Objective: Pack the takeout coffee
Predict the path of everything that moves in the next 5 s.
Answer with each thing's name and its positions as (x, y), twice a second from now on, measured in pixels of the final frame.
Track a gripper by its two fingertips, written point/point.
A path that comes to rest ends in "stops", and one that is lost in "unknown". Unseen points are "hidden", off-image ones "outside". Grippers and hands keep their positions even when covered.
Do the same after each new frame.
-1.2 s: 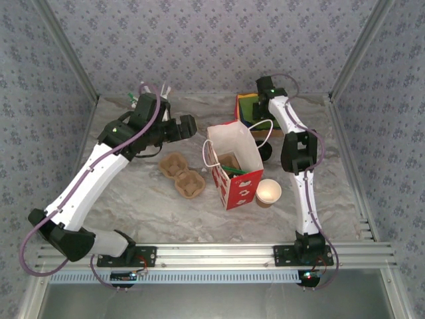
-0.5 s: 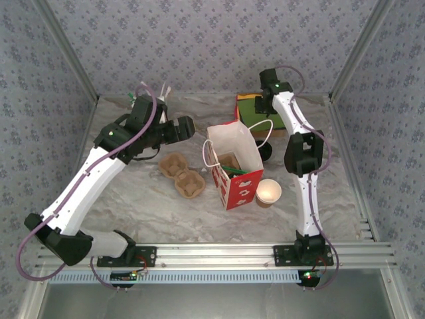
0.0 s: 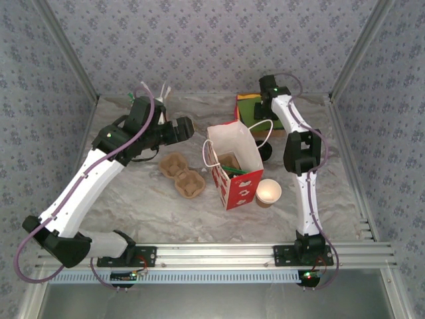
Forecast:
green napkin: (261, 113) (261, 113) (261, 113) (261, 113) (261, 112) (262, 113) (261, 113) (261, 114) (262, 113) (264, 111) (267, 105)

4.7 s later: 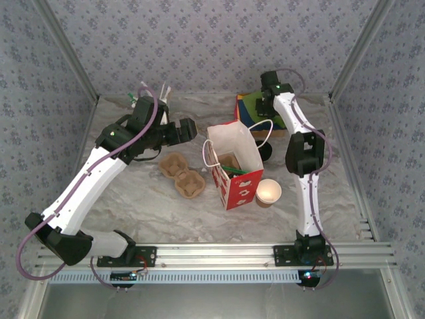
green napkin: (264, 110) (269, 102) (274, 95) (272, 95) (259, 110) (253, 122) (246, 132) (237, 148) (235, 153) stops
robot's left gripper: (167, 136)/(192, 130) (169, 136)/(194, 130) (177, 131)/(201, 127) (180, 129)/(203, 126) (168, 133)/(191, 130) (160, 137)/(184, 134) (159, 137)/(183, 134) (159, 138)/(183, 135) (145, 139)/(170, 134) (110, 167)/(135, 159) (115, 163)/(138, 159)
robot's right gripper: (263, 114)/(266, 114) (267, 112)/(267, 112) (282, 96)/(282, 96) (266, 105)/(266, 105) (253, 125)/(253, 125) (245, 143)/(245, 143) (242, 146)/(250, 142) (237, 143)/(254, 135) (280, 124)/(314, 125) (309, 156)/(334, 166) (298, 152)/(321, 159)

